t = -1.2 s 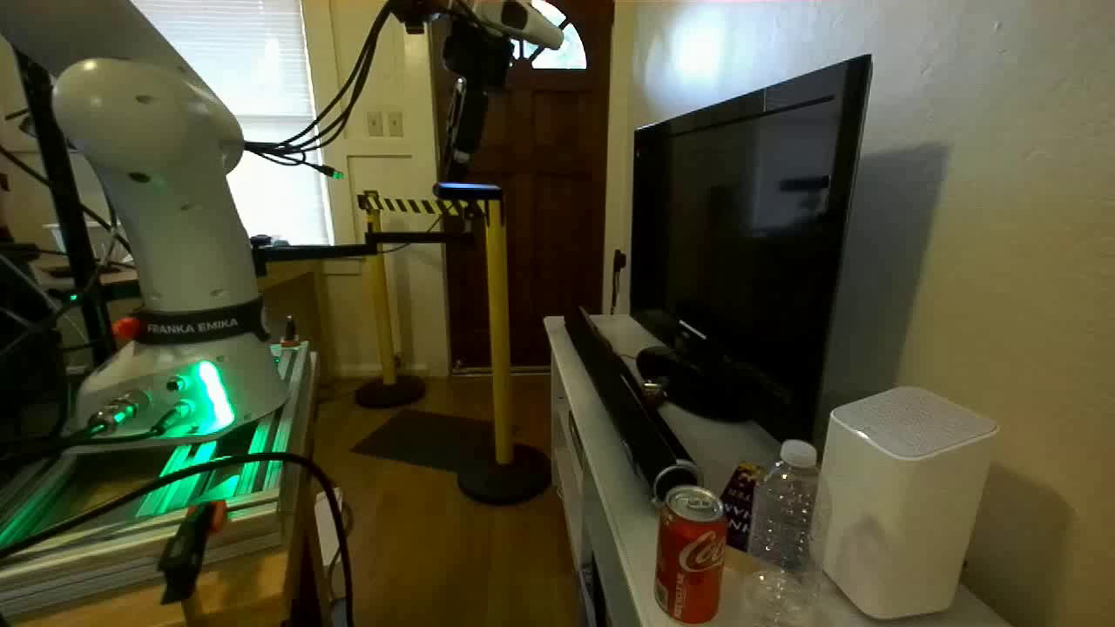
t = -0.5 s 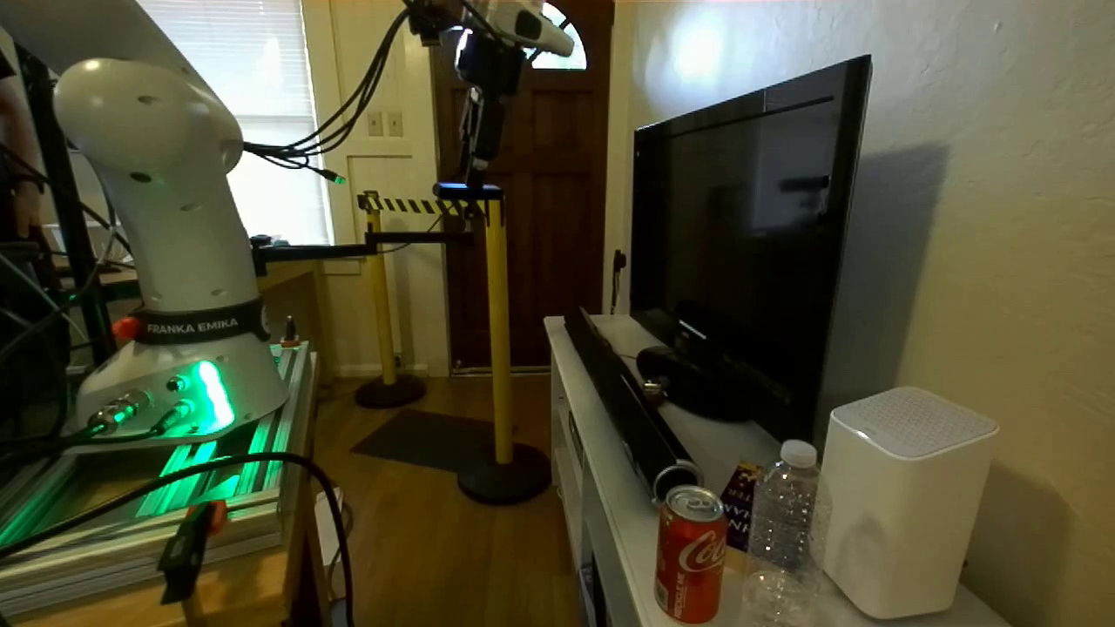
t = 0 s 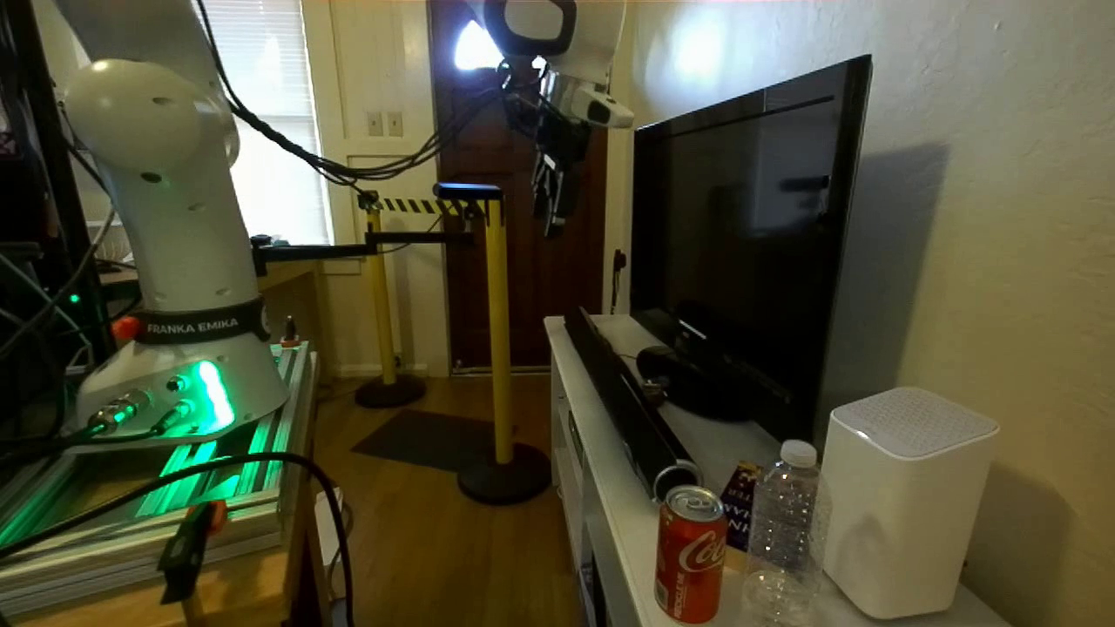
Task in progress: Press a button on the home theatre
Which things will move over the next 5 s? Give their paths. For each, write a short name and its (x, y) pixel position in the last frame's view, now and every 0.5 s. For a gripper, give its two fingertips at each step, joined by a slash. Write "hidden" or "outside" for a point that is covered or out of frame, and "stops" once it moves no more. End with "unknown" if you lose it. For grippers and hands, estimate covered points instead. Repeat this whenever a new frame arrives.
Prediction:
gripper: (553, 238)/(540, 219) (588, 272)/(578, 255) (596, 279)/(585, 262) (624, 309)/(614, 300) (630, 327)/(630, 327) (630, 338)/(629, 338) (635, 348)/(635, 348) (638, 357)/(638, 357) (638, 362)/(637, 362) stops

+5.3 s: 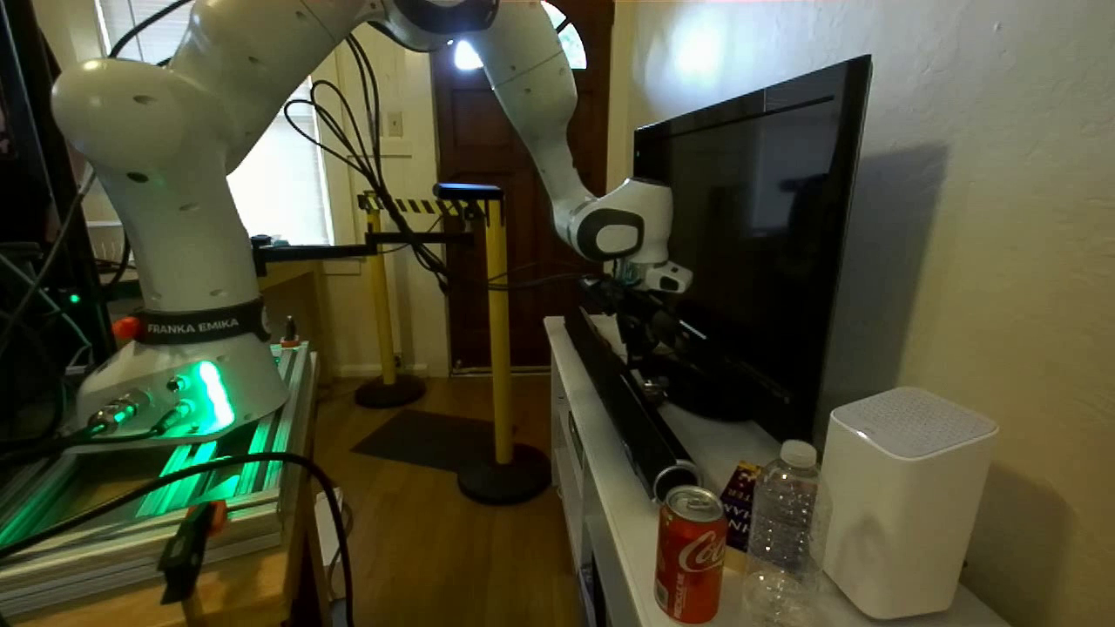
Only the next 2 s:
gripper: (634, 367)/(634, 367) (638, 371)/(638, 371) (647, 344)/(647, 344) (617, 308)/(609, 300) (591, 279)/(579, 268)

